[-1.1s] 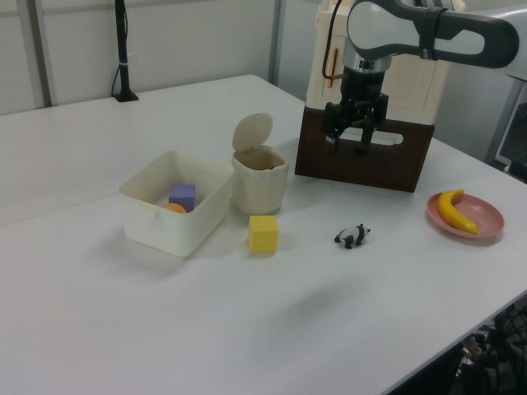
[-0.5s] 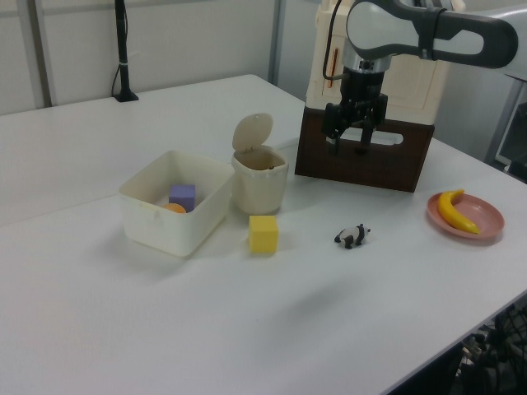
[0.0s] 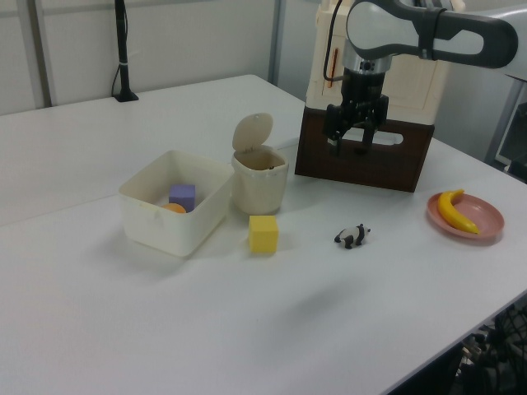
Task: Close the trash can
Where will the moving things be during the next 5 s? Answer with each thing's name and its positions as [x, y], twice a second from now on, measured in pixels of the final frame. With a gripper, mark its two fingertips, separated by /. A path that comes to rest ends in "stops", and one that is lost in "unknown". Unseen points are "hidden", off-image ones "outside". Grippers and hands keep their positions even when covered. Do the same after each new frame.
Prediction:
cream trash can lid: [252, 132] [252, 132] [252, 132] [252, 132] [252, 132] [252, 132] [252, 132] [252, 132] [252, 133] [254, 136] [260, 149]
gripper: [365, 145]/[335, 155] [365, 146]/[335, 155] [357, 153]/[341, 158] [348, 158]/[348, 158] [336, 146]/[336, 147] [303, 124]/[303, 124] [272, 102]/[272, 102] [258, 97]/[258, 97] [254, 103]/[254, 103] [260, 117]/[260, 117] [269, 140]/[269, 140]

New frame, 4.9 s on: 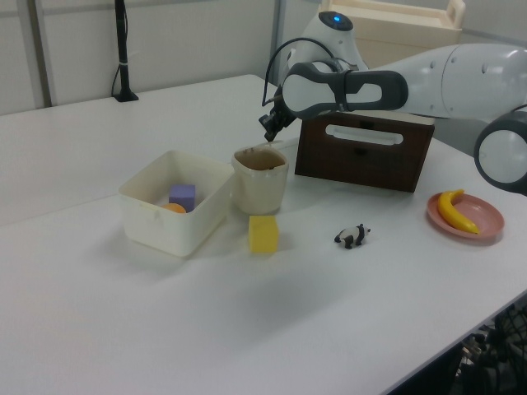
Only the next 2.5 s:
cream trash can lid: [259, 146] [260, 158] stops
gripper: [269, 137]/[268, 137] [267, 161]/[267, 161] [270, 158]/[270, 158] [297, 145]/[297, 145] [326, 147]/[325, 147] [348, 136]/[331, 142]

